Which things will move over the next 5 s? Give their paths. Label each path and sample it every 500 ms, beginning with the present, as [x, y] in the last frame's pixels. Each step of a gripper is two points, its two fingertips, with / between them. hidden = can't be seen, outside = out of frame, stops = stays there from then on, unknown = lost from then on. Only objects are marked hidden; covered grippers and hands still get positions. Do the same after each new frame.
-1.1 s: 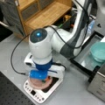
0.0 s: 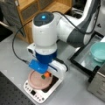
orange toy carrot: [47, 75] [48, 72] [49, 68] [46, 67] [58, 58] [70, 50] [84, 42] [103, 36] [103, 32] [103, 36] [103, 39]
gripper: [46, 71]/[51, 75] [44, 67]/[47, 72] [46, 66]/[45, 71] [46, 65]/[41, 69] [50, 55]/[44, 59] [64, 45]/[59, 49] [83, 38]/[79, 42] [102, 33]/[98, 36] outside/[102, 31] [102, 34]/[99, 36] [100, 39]/[97, 42]

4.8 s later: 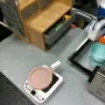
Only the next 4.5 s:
orange toy carrot: [103, 39] hidden hidden [100, 54] [99, 54] stops
gripper: [100, 38]/[97, 40] [102, 41]/[98, 44] outside/[103, 48] [103, 42]/[102, 46] outside/[98, 47] [103, 39]/[97, 47] [97, 38]/[94, 47] [85, 37]/[87, 46] [74, 38]/[81, 47] [72, 37]/[84, 46]

